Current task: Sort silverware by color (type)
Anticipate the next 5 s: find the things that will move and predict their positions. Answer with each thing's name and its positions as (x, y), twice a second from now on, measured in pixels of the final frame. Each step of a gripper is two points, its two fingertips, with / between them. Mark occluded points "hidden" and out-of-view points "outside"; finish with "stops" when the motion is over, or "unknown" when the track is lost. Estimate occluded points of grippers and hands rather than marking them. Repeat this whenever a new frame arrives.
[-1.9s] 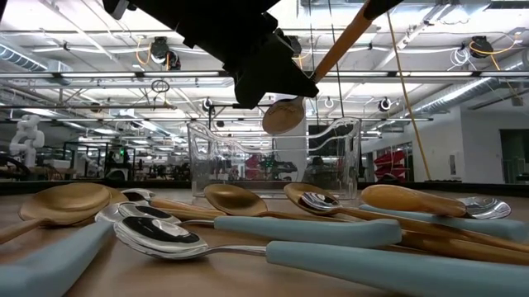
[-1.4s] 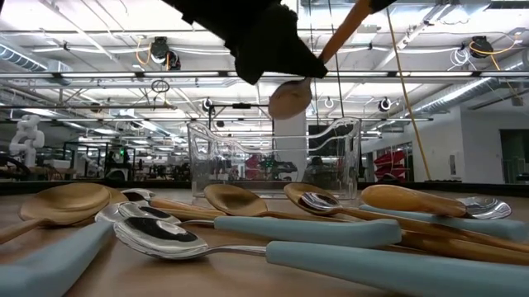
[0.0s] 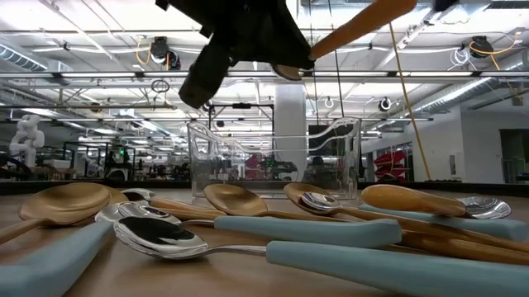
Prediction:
wooden-handled steel spoon: (340, 38) (330, 50) (328, 58) (332, 66) (338, 73) (378, 69) (421, 15) hidden hidden hidden hidden
robot's left gripper: (310, 57)/(309, 61) (299, 61)/(298, 65) (299, 65)/(298, 69) (299, 66)/(298, 70) (304, 65)/(302, 73) (304, 55)/(306, 81) outside/(281, 8) (257, 42)/(256, 46) (255, 38)/(252, 41) stops
robot's right gripper: outside/(418, 18) (318, 37)/(337, 53) (304, 65)/(321, 75) (316, 76)/(320, 78) (325, 81)/(328, 82) (363, 72)/(365, 73) outside outside outside outside outside

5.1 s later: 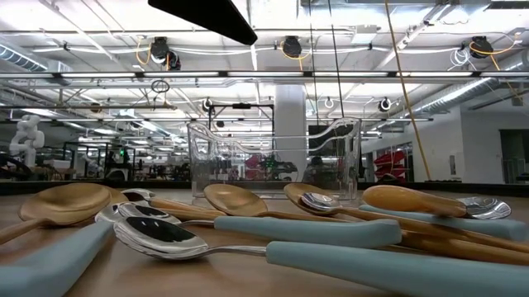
blue-handled steel spoon: (326, 258) (326, 258) (326, 258) (326, 258) (326, 258) (326, 258) (326, 258) (326, 258) (328, 257) (330, 250) (333, 214)
wooden-handled steel spoon: (435, 204) (435, 204) (435, 204) (435, 204) (435, 204) (435, 204) (435, 204) (435, 204) hidden hidden (476, 209)
robot's left gripper: (255, 39)/(251, 39) (252, 37)/(245, 34) (246, 45)/(236, 44) (241, 48)/(226, 44) (241, 47)/(224, 42) (183, 46)/(134, 41) (174, 85)/(120, 89) (183, 80)/(132, 81) (178, 78)/(122, 78) (179, 77)/(123, 76) (182, 73)/(128, 71)
robot's right gripper: outside outside outside outside (320, 106)/(338, 107) (246, 151)/(269, 145) (235, 160)/(260, 156) (264, 224)/(283, 208) (311, 265)/(318, 238) (331, 295)/(331, 280) (292, 133)/(294, 134)

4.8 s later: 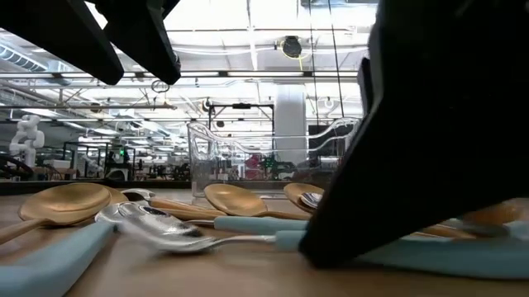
blue-handled steel spoon: (331, 246) (336, 166) (342, 86) (321, 59) (306, 74) (299, 91) (303, 112) hidden hidden hidden hidden
wooden-handled steel spoon: (484, 210) (465, 208) (447, 206) (436, 205) stops
robot's left gripper: (179, 77)/(124, 76) (184, 72)/(132, 71) (183, 84)/(140, 94) (173, 135)/(136, 157) (180, 68)/(157, 81) (167, 53)/(154, 67) (182, 36)/(168, 46) (195, 17)/(180, 21) outside outside outside
robot's right gripper: (315, 250)/(316, 245) (314, 23)/(315, 28) outside/(347, 2) (312, 69)/(312, 67) (290, 90)/(290, 88) (294, 92)/(295, 90) (298, 117)/(299, 114) (327, 52)/(327, 51) outside outside outside

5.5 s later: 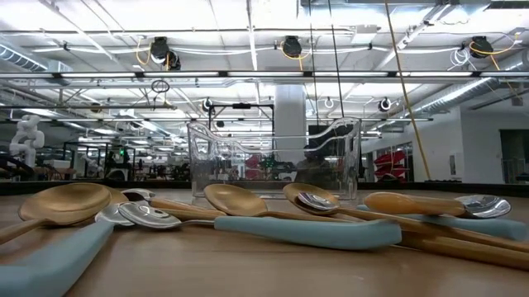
robot's left gripper: outside outside outside outside outside outside outside outside outside (41, 42)/(29, 25) outside

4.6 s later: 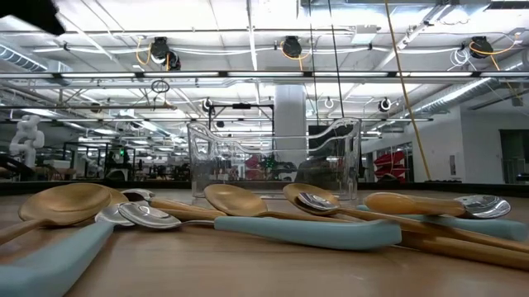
blue-handled steel spoon: (264, 226) (264, 226) (264, 226) (264, 226) (264, 226) (261, 223) (241, 215) (276, 128) (336, 9) (356, 3) (341, 19)
wooden-handled steel spoon: (436, 205) (436, 205) (436, 205) (436, 205) (436, 205) (474, 208) (475, 208) stops
blue-handled steel spoon: (68, 252) (68, 252) (68, 252) (68, 252) (68, 252) (66, 252) (57, 248) stops
robot's left gripper: (66, 30)/(55, 10) outside (130, 39)/(121, 29) (146, 45)/(140, 35) (149, 46)/(143, 37) (149, 46)/(143, 37) (150, 46)/(144, 37) (160, 40)/(156, 29) (166, 30)/(163, 16) (173, 15)/outside (166, 7)/outside
robot's right gripper: outside outside (261, 31)/(269, 51) (274, 139)/(281, 148) (263, 218)/(265, 210) (261, 257)/(262, 240) (258, 247)/(259, 242) (251, 131)/(252, 132) (304, 19)/(304, 22) (313, 6)/(313, 9) (296, 12)/(297, 18)

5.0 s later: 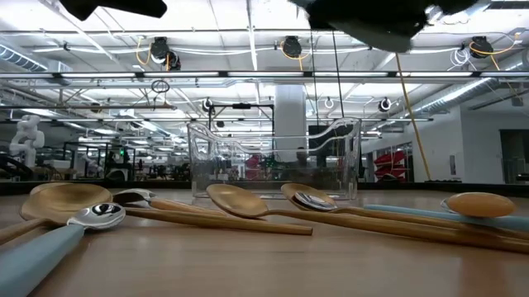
blue-handled steel spoon: (341, 20) (346, 7) (352, 2) hidden hidden hidden hidden hidden hidden hidden hidden
robot's left gripper: (166, 7)/outside (222, 20)/outside (272, 2)/outside (305, 3)/outside (316, 5)/outside outside outside outside outside outside outside
robot's right gripper: (302, 20)/(302, 26) outside outside outside outside outside outside outside outside stops

